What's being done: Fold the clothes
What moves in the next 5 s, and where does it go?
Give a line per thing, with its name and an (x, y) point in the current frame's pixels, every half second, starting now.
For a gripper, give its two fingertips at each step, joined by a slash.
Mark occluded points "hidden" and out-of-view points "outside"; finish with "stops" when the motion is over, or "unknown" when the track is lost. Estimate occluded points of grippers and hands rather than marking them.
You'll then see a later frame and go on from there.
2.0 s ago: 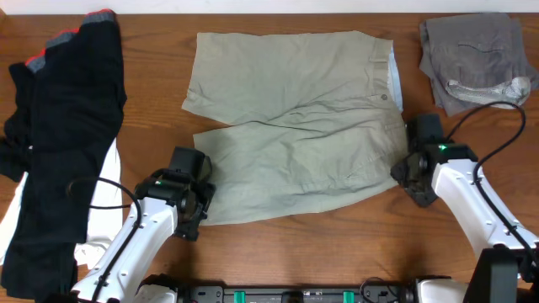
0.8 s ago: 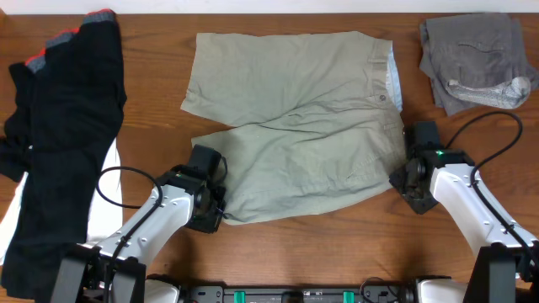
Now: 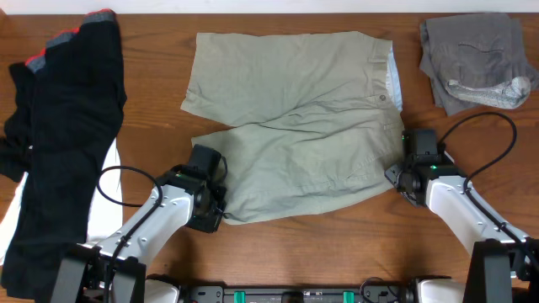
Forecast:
khaki shorts: (295, 125) (295, 125) (296, 122) (300, 131) (304, 128) (307, 125) stops
robot's left gripper: (219, 215)/(219, 214) (219, 215)/(219, 214) (212, 180)/(213, 180) (186, 172)/(187, 171) (182, 156)/(183, 155) (202, 103)/(203, 102) (208, 100)/(209, 100) (196, 101)/(227, 84) (190, 106)/(227, 94) (192, 102)/(233, 97) (198, 112)/(233, 108)
robot's right gripper: (398, 174)/(409, 186) (403, 172)/(403, 172) (400, 182)/(400, 182) (418, 187)/(418, 187) (429, 173)/(429, 173) (420, 128)/(420, 128) (412, 109)/(412, 109) (393, 80)/(420, 97) (386, 88)/(421, 102) (388, 100)/(428, 106) (389, 118)/(424, 125)

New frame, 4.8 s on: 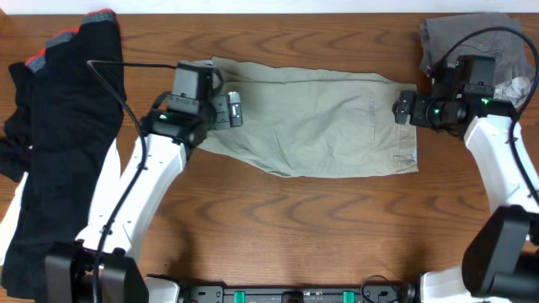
khaki shorts: (307, 121) (307, 121) (307, 121) (307, 121) (307, 121) (307, 121) (303, 123) (311, 126) (304, 123) (293, 118) (305, 116)
robot's left gripper: (194, 109)/(234, 105) (219, 111)/(232, 109) (225, 115)/(226, 115) (213, 117)/(213, 117) (212, 117)/(212, 117) (211, 118)/(212, 118) (209, 120)/(209, 120) (212, 125)/(213, 125) (230, 131)/(230, 131) (231, 132)/(232, 132) (269, 133)/(270, 133)
robot's right gripper: (394, 109)/(431, 115) (387, 119)/(422, 126) (388, 120)/(419, 127) (390, 127)/(420, 135) (402, 124)/(430, 132) (402, 122)/(422, 129) (400, 126)/(400, 126) (421, 122)/(421, 122) (378, 89)/(378, 89) (313, 74)/(313, 74) (346, 77)/(346, 77)

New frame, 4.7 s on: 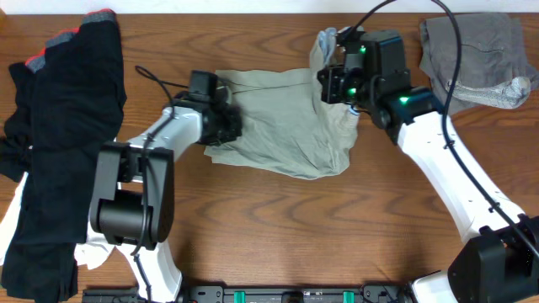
khaki shorts: (288, 116) (317, 116) (346, 116) (350, 116) (317, 116) (291, 114) (281, 110) (281, 110) (282, 109) stops
robot's left gripper: (239, 133)/(239, 133) (278, 133)/(279, 133) (265, 133)/(265, 133) (259, 125)/(260, 125) (261, 124)/(262, 124) (209, 117)/(210, 116) (201, 111)/(202, 111) (200, 111)/(201, 111) (206, 115)/(207, 114) (207, 114)/(208, 114) (204, 114)/(211, 111)
robot's right gripper: (321, 75)/(321, 75) (366, 78)/(366, 78) (428, 76)/(428, 76) (412, 75)/(412, 75) (333, 69)/(333, 69) (277, 87)/(277, 87) (229, 95)/(259, 82) (270, 94)/(303, 87) (307, 108)/(324, 106) (315, 139)/(315, 139) (322, 144)/(322, 144)

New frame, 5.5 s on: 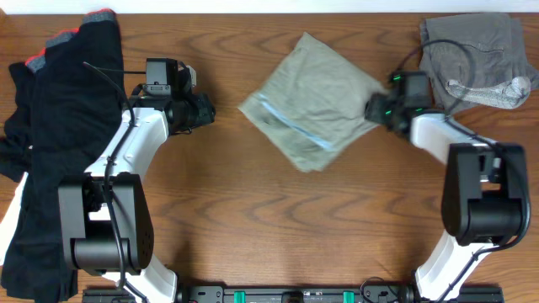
khaki shorts: (314, 101) (325, 102) (329, 102) (330, 102) (336, 99) (361, 81) (405, 42) (442, 8) hidden (476, 3) (472, 3)
robot's left gripper: (201, 114)/(214, 110) (195, 112)/(218, 105) (153, 119)/(182, 101) (152, 121)/(180, 102) (152, 121)/(180, 103) (152, 121)/(180, 103) (152, 121)/(180, 102) (152, 120)/(180, 102) (151, 116)/(179, 98) stops
robot's right gripper: (369, 105)/(390, 110) (345, 79)/(381, 76) (286, 116)/(320, 97) (277, 145)/(304, 122) (307, 123)/(310, 121) (326, 116)/(326, 116) (385, 14)/(385, 14) outside outside outside outside

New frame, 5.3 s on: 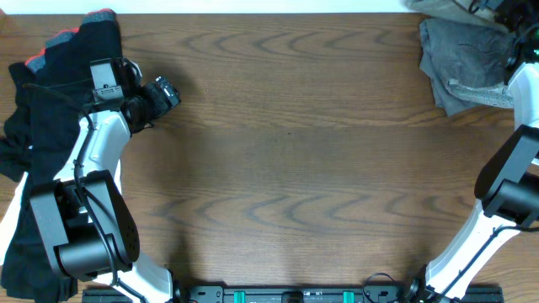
khaki shorts: (467, 4) (466, 27) (464, 49) (464, 54) (464, 54) (464, 54) (464, 54) (462, 54) (461, 58) (462, 65) (462, 67)
robot's right gripper: outside (480, 37)/(485, 30) (458, 75)/(486, 56) (501, 81)/(525, 100) (519, 90)/(536, 108) (512, 73)/(525, 86) (508, 64)/(515, 71) (495, 46)/(509, 52) (476, 84)/(476, 84) (480, 92)/(480, 92) (531, 33)/outside

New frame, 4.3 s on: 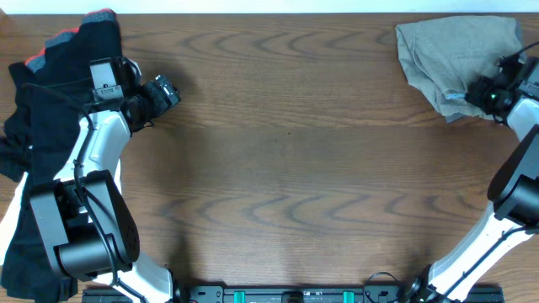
robot's right gripper: (477, 91)/(477, 91) (506, 56)/(524, 62) (513, 49)/outside (493, 81)/(526, 93) (524, 40)/outside (420, 32)/(457, 33) (364, 54)/(393, 57) (375, 94)/(420, 73) (385, 165)/(432, 151) (380, 177)/(424, 164) (382, 175)/(429, 163)

